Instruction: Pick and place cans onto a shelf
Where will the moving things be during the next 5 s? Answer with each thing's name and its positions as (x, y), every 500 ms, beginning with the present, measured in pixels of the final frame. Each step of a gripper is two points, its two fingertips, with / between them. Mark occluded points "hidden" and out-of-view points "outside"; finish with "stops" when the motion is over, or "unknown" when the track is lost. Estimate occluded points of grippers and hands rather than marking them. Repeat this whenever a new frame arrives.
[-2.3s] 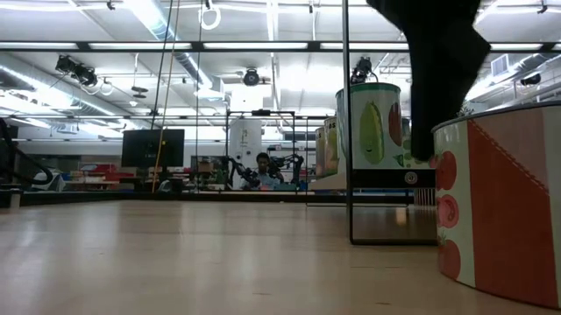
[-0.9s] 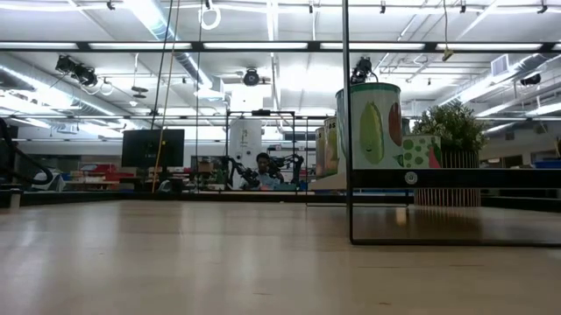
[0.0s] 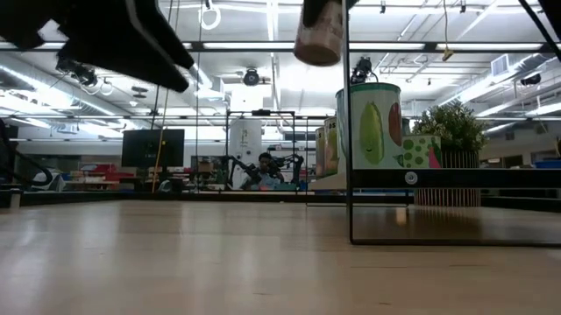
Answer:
red and white diced tomatoes can: (320, 31) (364, 69) (380, 106) (368, 137) (363, 145) (360, 149) (360, 150) (357, 149) (356, 151) stops
robot's left gripper: (191, 65)/(185, 87) (239, 83)/(237, 82) (261, 71)/(267, 65) (257, 92)/(269, 84) (256, 106)/(268, 108) (264, 112)/(270, 112) (263, 125)/(265, 122) (265, 125)/(264, 120) (263, 127)/(263, 124) (263, 128)/(263, 124) (266, 123)/(258, 115)
robot's right gripper: (307, 25)/(322, 38) (350, 65)/(364, 70) (361, 102)/(382, 105) (345, 128)/(369, 130) (344, 144)/(371, 143) (340, 145)/(370, 143) (341, 143)/(371, 143) (334, 140)/(363, 143) (335, 141)/(364, 146) (328, 132)/(364, 141) (329, 82)/(354, 96)

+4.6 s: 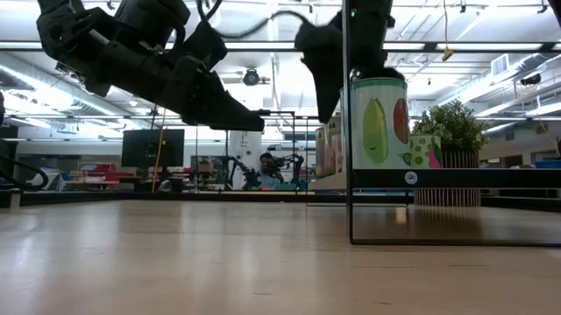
robot's left gripper: (263, 128)/(262, 124) (269, 118)/(261, 108) (296, 121)/(303, 111) (317, 147)/(332, 149) (332, 154)/(348, 153) (299, 141)/(322, 153) (305, 146)/(321, 164) (324, 154)/(338, 162) (316, 166)/(322, 175) (285, 143)/(279, 148) (229, 120)/(220, 89)
robot's right gripper: (323, 123)/(358, 133) (338, 78)/(362, 92) (381, 58)/(397, 60) (389, 43)/(406, 45) (388, 43)/(406, 46) (385, 42)/(404, 46) (395, 48)/(414, 55) (385, 68)/(399, 67) (429, 96)/(435, 87) (429, 106)/(432, 106) (409, 91)/(403, 89)

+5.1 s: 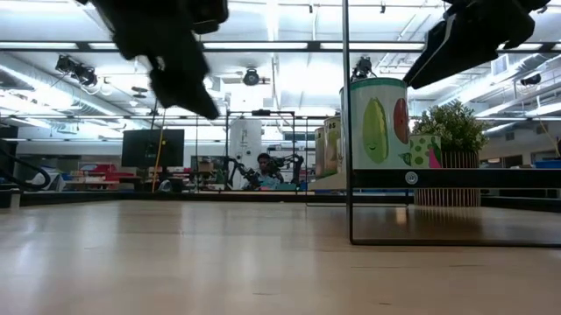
short teal can: hidden hidden hidden hidden hidden hidden (165, 116) (281, 58) (331, 32) (352, 12) (344, 8)
robot's left gripper: (216, 115)/(204, 74) (53, 65)/outside outside outside outside outside (180, 143)/(166, 130) (287, 78)/(295, 61) (341, 51)/(354, 20) (361, 33)/outside (360, 26)/outside
robot's right gripper: (410, 88)/(402, 86) (387, 48)/(382, 52) (390, 41)/(386, 44) (391, 38)/(385, 44) (393, 37)/(385, 45) (394, 37)/(386, 46) (414, 51)/(401, 56) (435, 26)/(414, 42) (420, 36)/(393, 26) (391, 23)/outside (363, 16)/outside

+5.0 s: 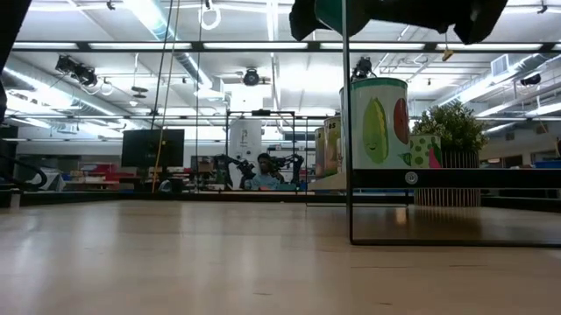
short teal can: (344, 8) (352, 10) (355, 12) (361, 14) (372, 15) (383, 16) (413, 31) (456, 55) (475, 88) (484, 123) (481, 149)
robot's left gripper: (360, 26)/outside (365, 29)/outside (375, 27)/outside (371, 34)/outside (374, 37)/(388, 3) (382, 24)/outside (361, 13)/outside (342, 23)/outside (335, 29)/outside stops
robot's right gripper: (363, 16)/outside (357, 7)/outside (358, 16)/outside (366, 20)/outside (374, 24)/(360, 4) (371, 27)/(360, 10) (422, 48)/(407, 33) (469, 64)/(448, 52) (494, 97)/(470, 85) (493, 132)/(470, 118) (496, 162)/(471, 146)

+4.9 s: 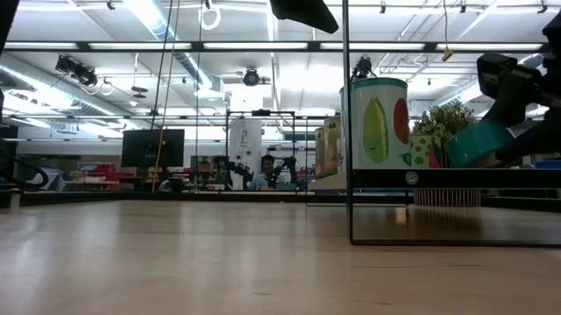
short teal can: (480, 147) (482, 158) (482, 158) (482, 158) (482, 158) (482, 158) (474, 159) (456, 159) (452, 159) (448, 159) (440, 160)
robot's left gripper: (335, 29)/outside (335, 30)/outside (334, 30)/outside (326, 37)/outside (326, 37)/outside (326, 37)/outside (326, 37)/outside (321, 41)/outside (313, 44)/outside (313, 42)/outside (311, 40)/outside
robot's right gripper: (493, 156)/(469, 140) (507, 172)/(468, 152) (497, 148)/(457, 128) (509, 124)/(468, 110) (517, 134)/(480, 124) (528, 148)/(492, 142) (509, 155)/(482, 152) (495, 149)/(475, 149) (491, 127)/(459, 119) (469, 157)/(437, 138) (455, 127)/(426, 111)

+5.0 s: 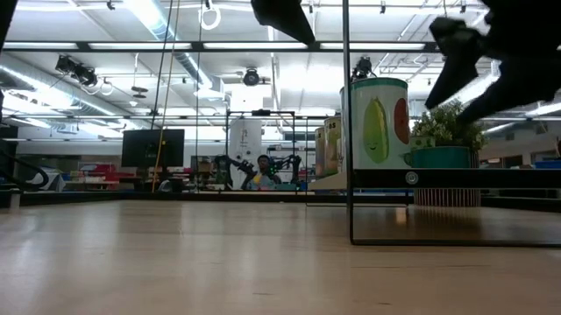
white and green mixed vegetables can: (375, 126) (375, 126) (375, 126) (407, 123) (427, 122) (442, 121) (448, 121) (448, 121) (448, 121) (457, 121) (469, 121)
black metal-framed shelf: (443, 157) (443, 157) (443, 157) (443, 157) (447, 157) (453, 157) stops
robot's left gripper: (311, 40)/outside (286, 71)/(280, 28) (305, 117)/(321, 115) (340, 129)/(356, 121) (361, 150)/(378, 146) (389, 146)/(409, 140) (365, 103)/(379, 93) (320, 92)/(323, 88) (307, 114)/(307, 108) (288, 104)/(286, 97) (287, 105)/(285, 98)
robot's right gripper: (455, 127)/(426, 111) (473, 60)/(443, 55) (481, 24)/(449, 27) (480, 21)/(449, 25) (479, 17)/(447, 22) (487, 13)/(451, 22) outside/(452, 16) (459, 41)/(427, 64) (421, 50)/(392, 70) (421, 82)/(390, 95) (458, 94)/(422, 105)

